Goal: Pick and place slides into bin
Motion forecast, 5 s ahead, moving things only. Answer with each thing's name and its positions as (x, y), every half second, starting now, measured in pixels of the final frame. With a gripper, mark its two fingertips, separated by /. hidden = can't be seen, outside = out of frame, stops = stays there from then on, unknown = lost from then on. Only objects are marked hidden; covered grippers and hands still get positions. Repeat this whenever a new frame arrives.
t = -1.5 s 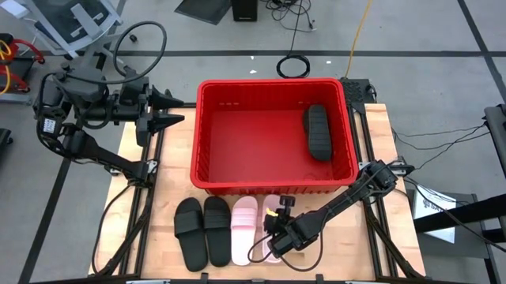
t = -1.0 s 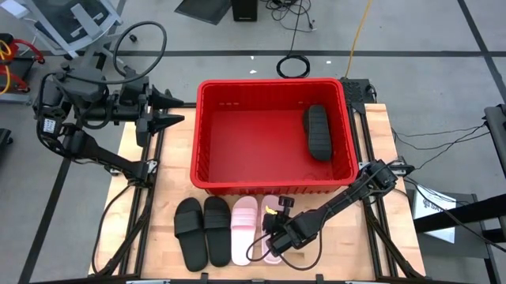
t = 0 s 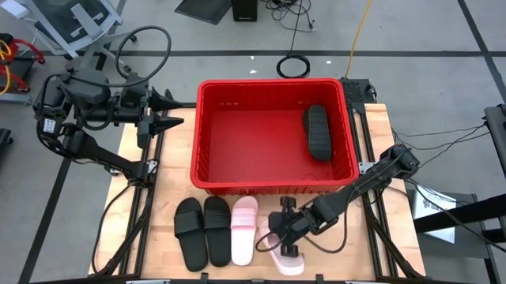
pink slide sandal: (281, 247) (292, 211) (302, 176) (305, 123) (307, 82) (307, 102) (306, 115) (296, 129) (295, 133) stops
robot's left gripper: (183, 107)/(184, 120) (182, 104)/(184, 118) (182, 104)/(184, 118) (182, 105)/(184, 119) (182, 106)/(184, 119) (182, 106)/(184, 119) (182, 106)/(184, 119) (182, 106)/(184, 118) (182, 105)/(184, 117) (184, 102)/(187, 113) (190, 106)/(194, 118)
robot's right gripper: (274, 232)/(274, 231) (263, 247)/(263, 247) (318, 177)/(317, 176) (322, 70)/(323, 69) (313, 62)/(313, 61) (302, 83)/(302, 83) (303, 97)/(303, 97) (291, 113)/(291, 113) (290, 117)/(290, 117) (291, 116)/(292, 115) (288, 119)/(288, 119)

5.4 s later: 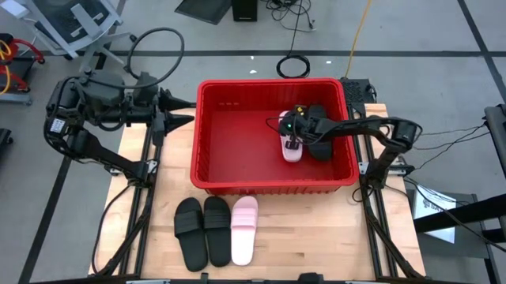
robot's left gripper: (190, 106)/(194, 118) (191, 106)/(194, 118) (191, 106)/(194, 118) (191, 106)/(194, 118) (191, 106)/(194, 118) (191, 106)/(194, 118) (191, 106)/(194, 118) (191, 106)/(194, 118) (191, 105)/(194, 117) (196, 106)/(200, 118) (206, 129)/(207, 142)
robot's right gripper: (287, 123)/(287, 123) (287, 122)/(287, 122) (288, 123)/(288, 122) (289, 123)/(289, 123) (290, 124)/(290, 122) (288, 127)/(289, 122) (291, 129)/(292, 122) (291, 129)/(293, 120) (288, 128)/(291, 119) (289, 101)/(294, 95) (295, 117)/(290, 112)

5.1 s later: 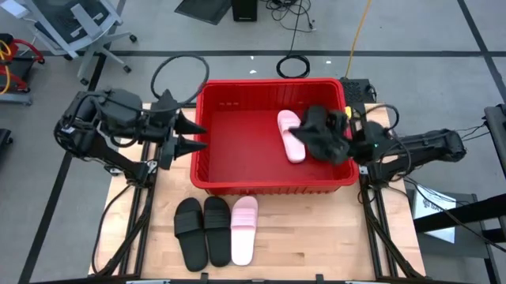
robot's left gripper: (207, 133)/(208, 146) (207, 144)/(206, 158) (203, 156)/(200, 173) (200, 161)/(196, 177) stops
robot's right gripper: (298, 134)/(290, 129) (302, 193)/(290, 184) (250, 234)/(246, 221) (255, 251)/(254, 239) (248, 233)/(248, 222) (249, 224)/(249, 214) (247, 227)/(247, 216) (248, 231)/(247, 220) (243, 233)/(243, 223) (246, 220)/(247, 210) (247, 217)/(247, 216)

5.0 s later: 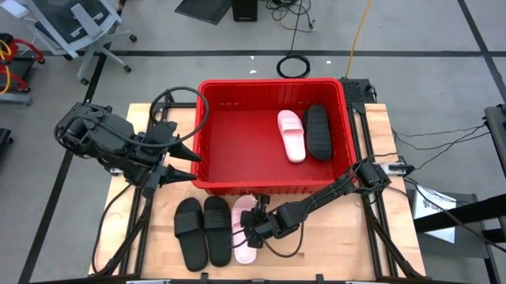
pink slide sandal: (245, 229) (241, 222) (237, 216) (232, 210) (232, 201) (232, 193) (232, 186) stops
robot's left gripper: (200, 161)/(196, 178) (199, 165)/(195, 182) (199, 165)/(194, 182) (199, 167)/(192, 185) (194, 175)/(186, 192) (193, 177)/(185, 194) (193, 177)/(185, 194) (200, 176)/(192, 194) (207, 177)/(200, 195) (208, 176)/(201, 194) (204, 179)/(200, 188)
robot's right gripper: (247, 217)/(247, 216) (248, 226)/(248, 226) (236, 207)/(236, 207) (229, 192)/(229, 192) (228, 183)/(228, 183) (225, 166)/(225, 166) (225, 167)/(225, 167) (225, 166)/(225, 166) (225, 168)/(225, 168) (226, 173)/(226, 173) (225, 174)/(225, 174)

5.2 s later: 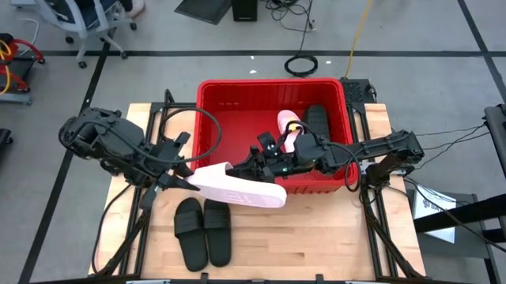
pink slide sandal: (235, 187) (230, 179) (226, 165) (225, 128) (225, 91) (230, 63) (255, 68) (278, 73) (284, 77) stops
robot's left gripper: (202, 183)/(202, 185) (202, 183)/(201, 185) (186, 163)/(185, 165) (180, 126)/(179, 128) (191, 96)/(192, 97) (219, 85)/(220, 86) (253, 93)/(254, 94) (264, 93)/(265, 93) (268, 97)/(268, 97) (268, 101)/(268, 101) (268, 105)/(268, 105)
robot's right gripper: (225, 174)/(225, 174) (225, 175)/(225, 173) (227, 163)/(225, 156) (233, 146)/(233, 135) (254, 140)/(260, 124) (278, 126)/(289, 113) (271, 125)/(280, 114) (263, 134)/(268, 125) (265, 129)/(269, 121) (265, 124)/(269, 116) (267, 116)/(268, 113)

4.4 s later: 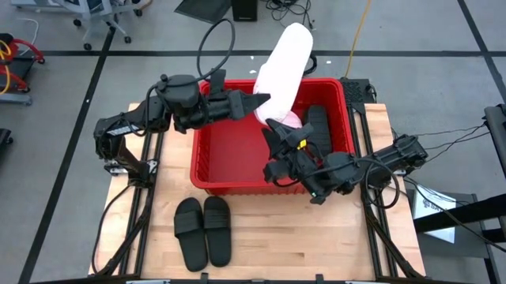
pink slide sandal: (283, 74) (285, 73) (285, 77) (283, 83) (281, 86) (280, 94) (274, 101) (274, 108) (273, 110) (253, 125) (243, 124)
robot's left gripper: (268, 99)/(268, 99) (268, 105)/(268, 105) (267, 105)/(268, 105) (262, 104)/(262, 103) (261, 112)/(261, 111) (262, 115)/(262, 114) (261, 116)/(261, 117) (257, 129)/(254, 137) (218, 109)/(219, 122) (212, 110)/(213, 126) (213, 119)/(212, 135)
robot's right gripper: (265, 124)/(269, 117) (266, 117)/(268, 113) (265, 127)/(268, 122) (265, 139)/(271, 128) (270, 131)/(274, 124) (267, 130)/(272, 123) (270, 126)/(272, 124) (277, 118)/(280, 116) (287, 111)/(290, 109) (279, 122)/(281, 119) (276, 116)/(277, 113)

